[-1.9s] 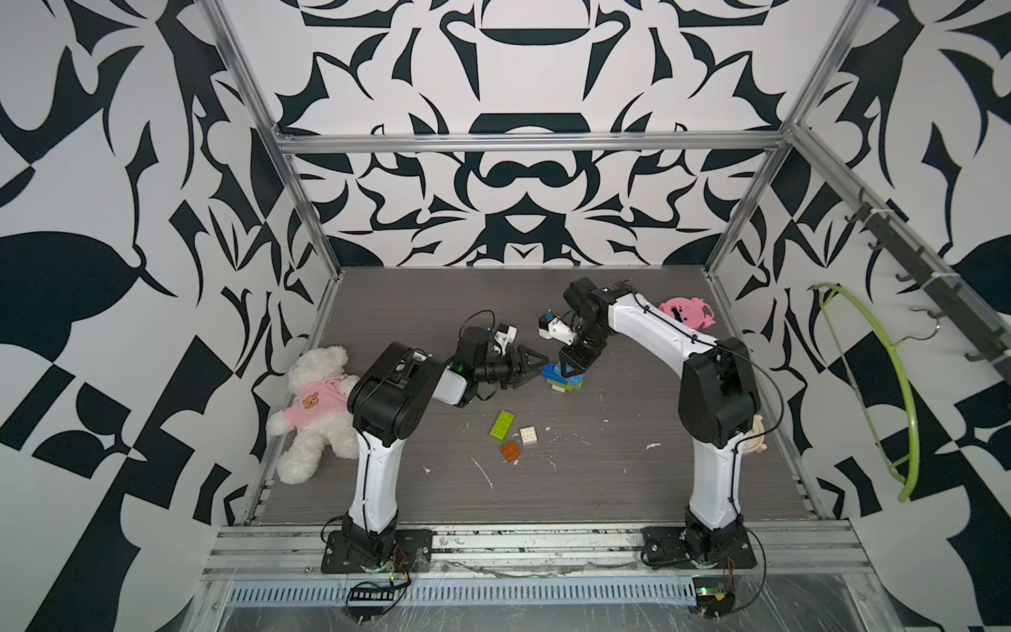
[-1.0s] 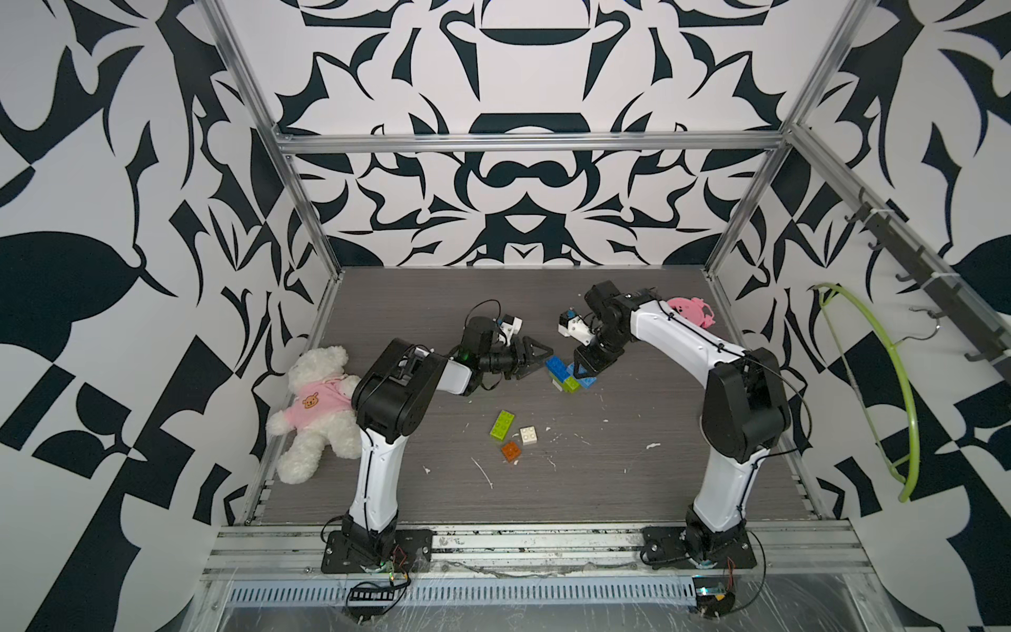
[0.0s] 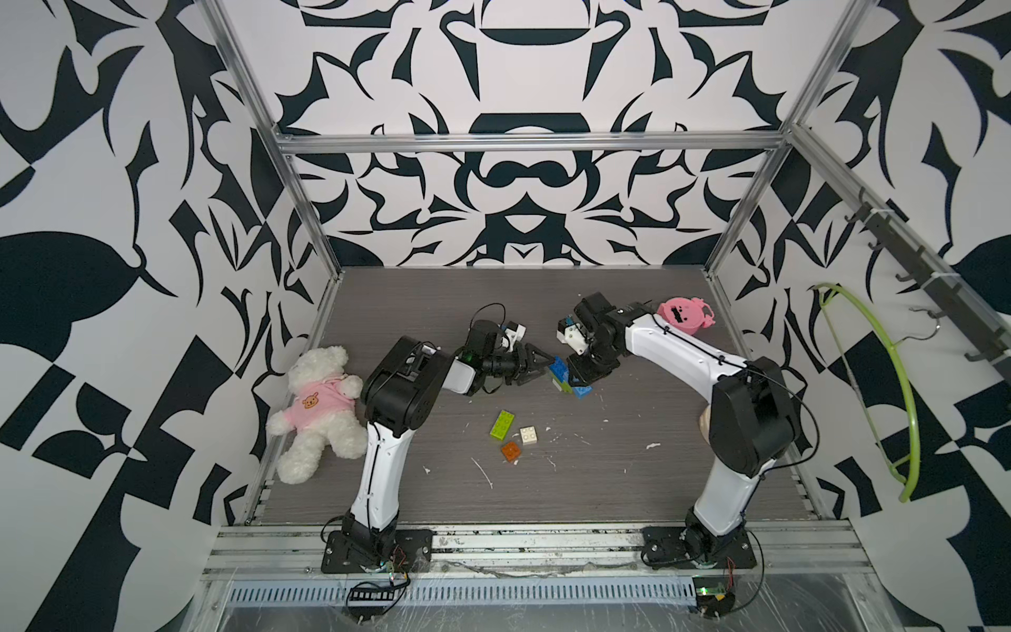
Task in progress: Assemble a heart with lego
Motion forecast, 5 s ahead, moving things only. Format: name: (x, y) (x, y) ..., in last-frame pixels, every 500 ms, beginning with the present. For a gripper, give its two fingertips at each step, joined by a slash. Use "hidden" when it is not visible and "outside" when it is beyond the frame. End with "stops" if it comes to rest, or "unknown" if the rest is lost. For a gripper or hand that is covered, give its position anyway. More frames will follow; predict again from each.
right gripper: (572, 387)/(588, 384) (570, 384)/(586, 381) (569, 377)/(585, 374) (569, 370)/(584, 367) stops

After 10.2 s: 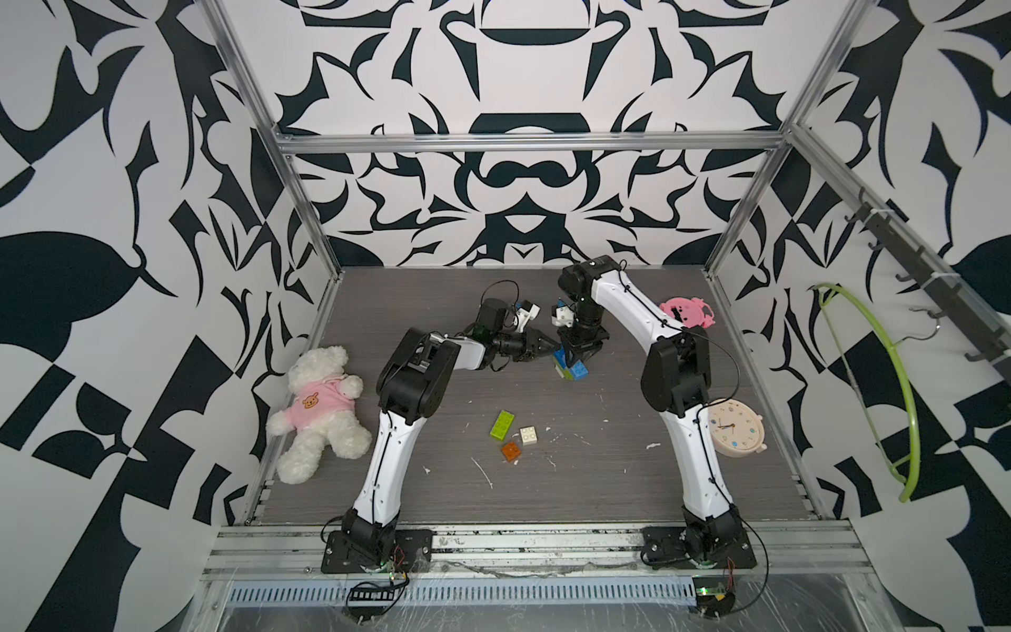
blue and green lego assembly: (564, 363) (560, 359) (555, 354) (554, 351) (556, 361) (558, 376) stops
light blue lego brick: (578, 368) (574, 364) (570, 360) (568, 358) (572, 367) (579, 386) (594, 407) hidden hidden hidden hidden
left gripper: (562, 346)/(556, 354) (558, 341)/(552, 349) (554, 336)/(548, 344) (552, 334)/(546, 342) (554, 344)/(547, 352) (554, 359)/(546, 367) (548, 363)/(541, 372) stops
right gripper: (570, 365)/(586, 360) (566, 361)/(582, 356) (562, 356)/(578, 352) (560, 355)/(576, 350) (564, 363)/(579, 359) (571, 382)/(587, 378) (586, 405)/(602, 401) (590, 417)/(606, 412) stops

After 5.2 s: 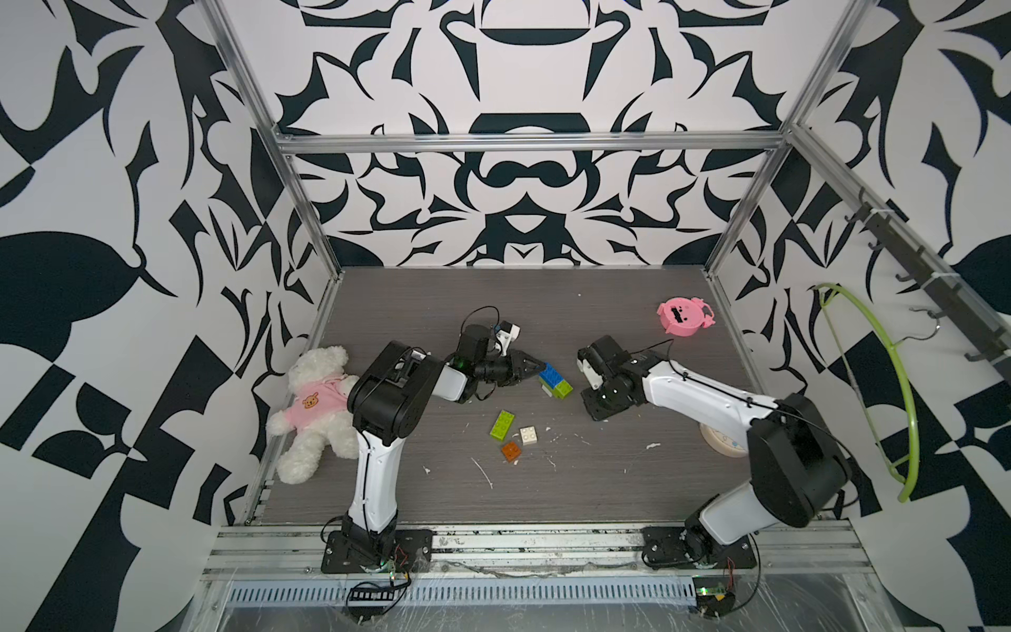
left gripper: (547, 363)/(540, 373) (547, 363)/(540, 373) (547, 363)/(540, 373) (547, 363)/(540, 373) (547, 363)/(540, 373) (546, 363)/(540, 371) (545, 362)/(539, 371) (544, 364)/(537, 374) (543, 367)/(536, 377) (535, 361)/(525, 371) (489, 365)/(479, 378)
right gripper: (594, 420)/(608, 416) (569, 389)/(583, 392) (562, 388)/(577, 388) (563, 388)/(578, 386) (562, 389)/(578, 386) (560, 390)/(576, 385) (558, 390)/(574, 384) (555, 384)/(570, 379) (553, 377)/(567, 374) (554, 382)/(569, 381) (514, 421)/(529, 422)

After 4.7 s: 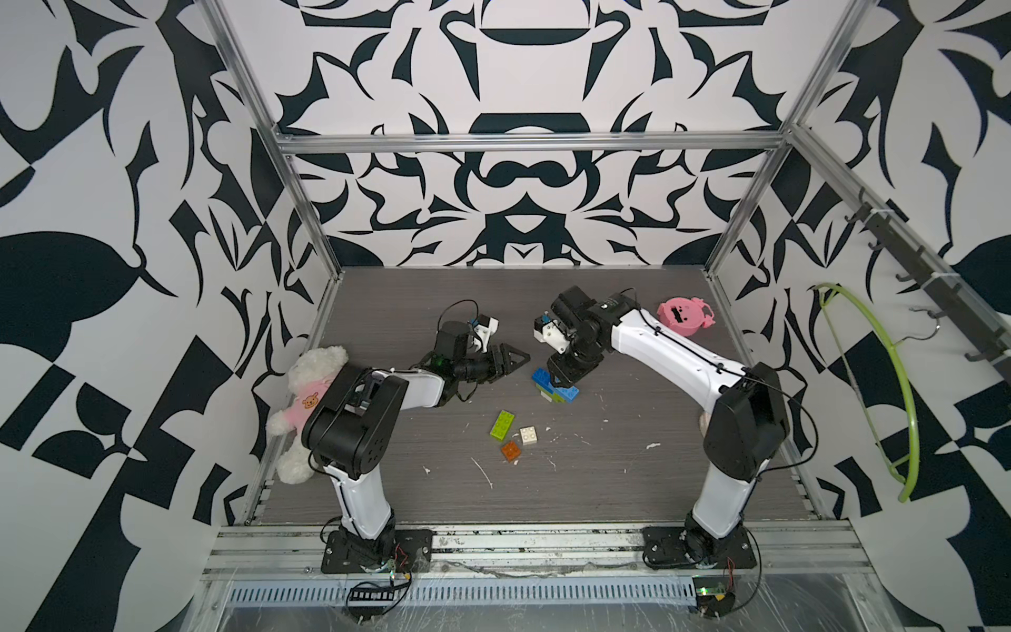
light blue lego brick: (566, 392) hidden hidden hidden hidden (564, 381) (564, 374) stops
lime green lego brick: (502, 425) (502, 426) (499, 428) (502, 429) (529, 424) (561, 411) (576, 397) (581, 390) (589, 384) (583, 368) (575, 364)
left gripper: (531, 357)/(520, 368) (475, 368)/(465, 381) (471, 365)/(461, 379) (470, 367)/(460, 382) (491, 338)/(481, 351) (534, 334)/(523, 343) (549, 356)/(539, 364) (554, 371)/(545, 379) (549, 357)/(538, 365) (549, 347)/(538, 354) (542, 358)/(531, 365)
right gripper: (554, 386)/(570, 386) (499, 432)/(513, 433) (490, 430)/(506, 428) (492, 430)/(508, 427) (524, 427)/(539, 432) (556, 414)/(569, 422) (571, 398)/(583, 406) (575, 389)/(588, 397) (584, 383)/(595, 390) (577, 368)/(591, 370) (569, 364)/(583, 366)

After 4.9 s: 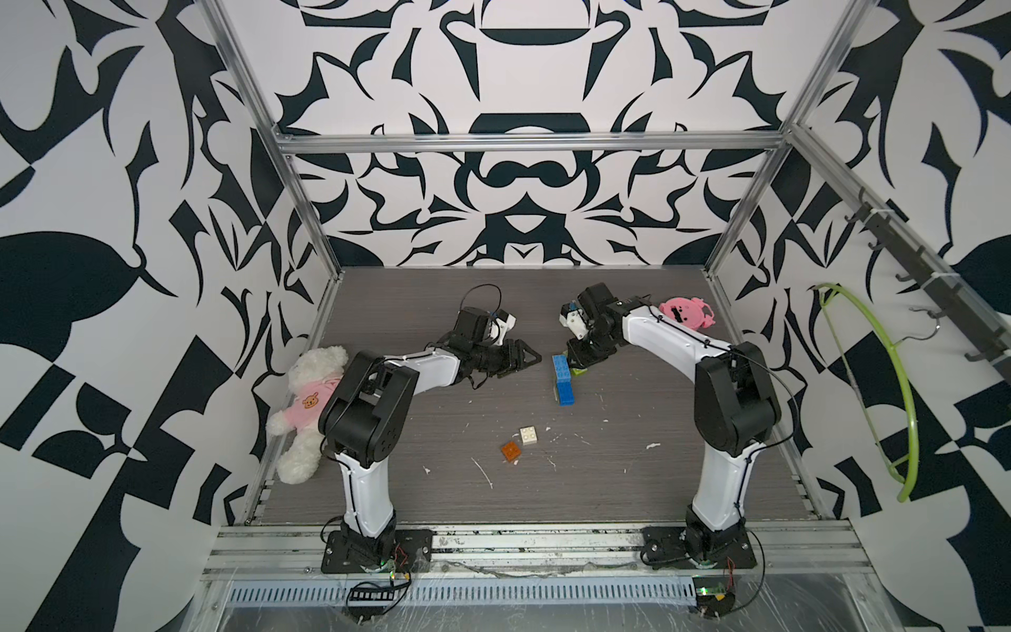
lime green lego brick: (577, 365) (570, 362) (579, 361) (586, 381) (582, 392) (578, 390) (576, 390) (572, 391) stops
right gripper: (570, 365)/(584, 367) (565, 362)/(579, 364) (575, 362)/(589, 368) (580, 381)/(595, 387) (575, 392)/(591, 395) (571, 389)/(586, 389) (568, 388)/(584, 386) (564, 389)/(580, 386) stops

